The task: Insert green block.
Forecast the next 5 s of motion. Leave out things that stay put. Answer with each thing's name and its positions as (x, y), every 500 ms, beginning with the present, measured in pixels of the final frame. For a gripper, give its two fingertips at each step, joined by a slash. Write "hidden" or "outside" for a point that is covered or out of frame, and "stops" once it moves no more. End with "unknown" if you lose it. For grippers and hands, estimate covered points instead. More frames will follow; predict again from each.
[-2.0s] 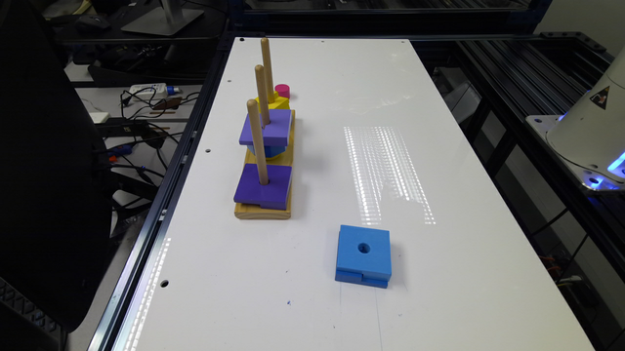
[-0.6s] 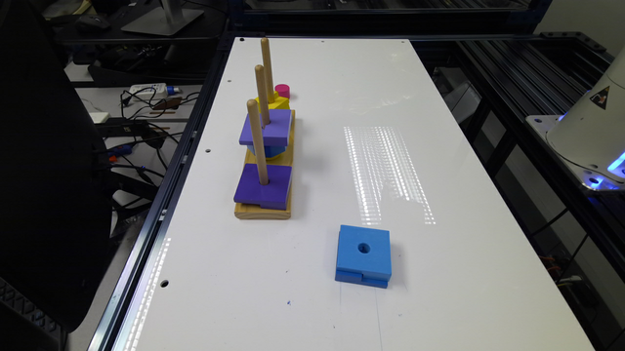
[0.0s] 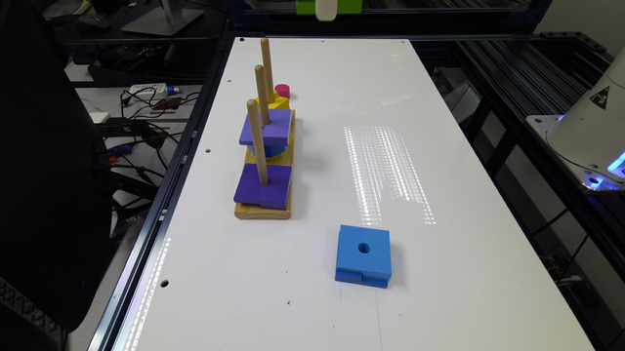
green block: (329, 1) (308, 24) (288, 55) (274, 71) (264, 81) stops
white robot gripper: (326, 19)/(326, 3) (305, 54)/(308, 33) (285, 85)/(289, 61) (271, 102)/(275, 77) (262, 112)/(267, 86) stops

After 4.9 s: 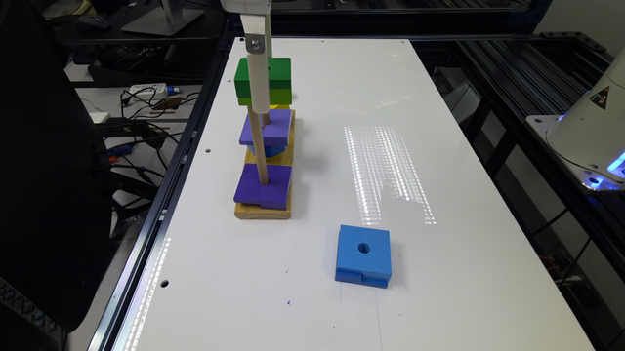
green block: (264, 81) (264, 81) (267, 86) (266, 93) stops
white robot gripper: (261, 111)/(267, 86) (261, 111)/(267, 86) (264, 116)/(270, 90) (266, 123)/(271, 97) stops

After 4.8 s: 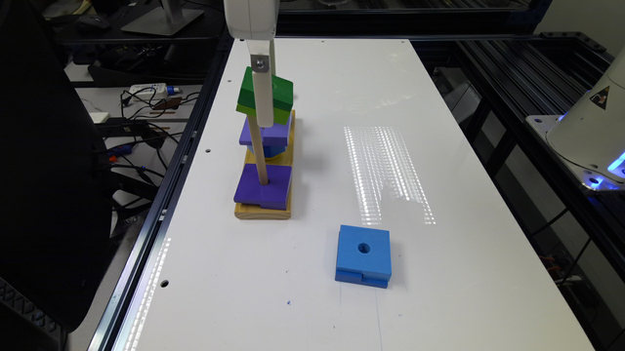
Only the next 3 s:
green block: (265, 95) (260, 95) (255, 95) (252, 98) (251, 102) (251, 107) (253, 124)
white robot gripper: (265, 125)/(270, 98) (260, 125)/(266, 98) (255, 125)/(261, 98) (251, 127)/(257, 101) (248, 132)/(255, 105) (248, 137)/(255, 110) (250, 153)/(256, 126)

